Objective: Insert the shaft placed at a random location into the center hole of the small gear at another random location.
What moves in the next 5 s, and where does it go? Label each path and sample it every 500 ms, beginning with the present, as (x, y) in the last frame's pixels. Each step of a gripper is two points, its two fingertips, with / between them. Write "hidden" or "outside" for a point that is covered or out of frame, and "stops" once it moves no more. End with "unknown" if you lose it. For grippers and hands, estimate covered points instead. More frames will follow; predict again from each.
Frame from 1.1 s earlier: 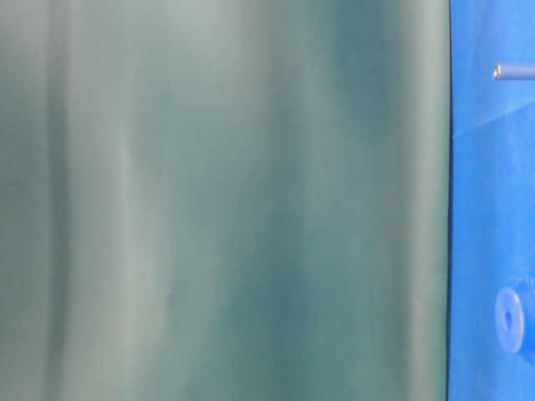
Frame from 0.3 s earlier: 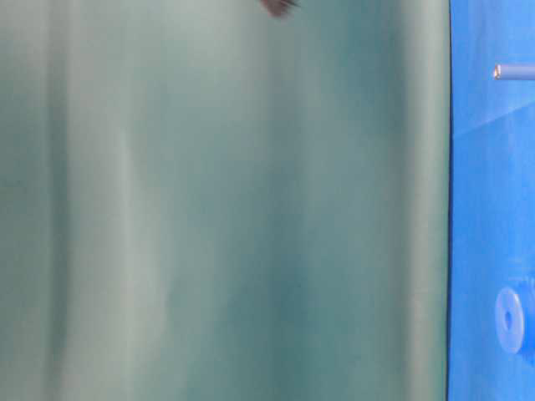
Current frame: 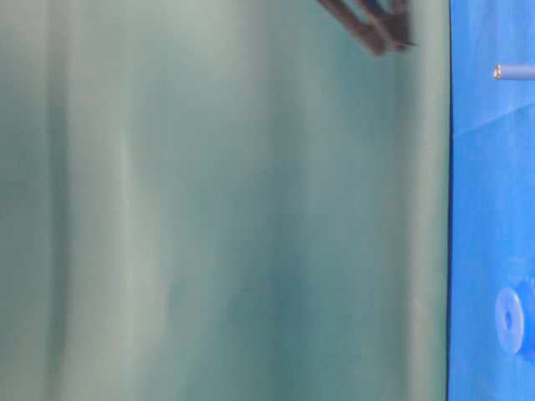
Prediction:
light blue cylindrical shaft: (528, 72) (528, 72) (528, 72) (529, 71) (445, 70) (442, 100) (433, 195) (422, 288) (440, 312) (450, 316) (442, 319)
black robot gripper: (405, 47)/(380, 52) (509, 81)/(474, 77) (512, 83)/(486, 80) (503, 81)/(493, 81) (418, 79)/(412, 79) (416, 110)/(410, 109) (408, 205)/(404, 202) (398, 301)/(394, 296) (414, 325)/(411, 320) (424, 328)/(420, 323) (416, 331)/(412, 326)

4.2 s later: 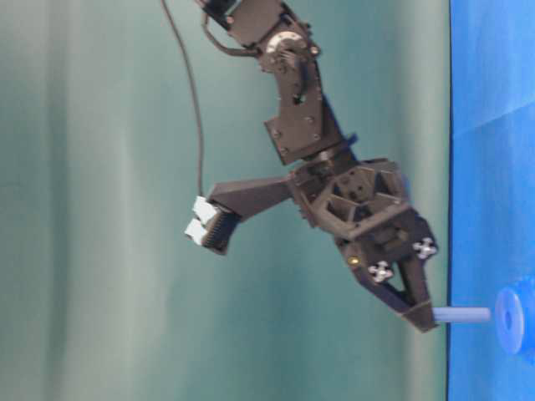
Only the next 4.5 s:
light blue cylindrical shaft: (455, 314) (447, 317) (439, 320) (441, 322) (485, 321) (518, 320) (529, 319) stops
black robot gripper: (429, 327)/(425, 322) (421, 329)/(417, 324) (413, 332)/(409, 327) (415, 334)/(411, 329) (459, 333)/(455, 328) (493, 333)/(489, 328) (505, 336)/(497, 329) (504, 344)/(483, 332) (406, 334)/(384, 321) (386, 314)/(365, 302)

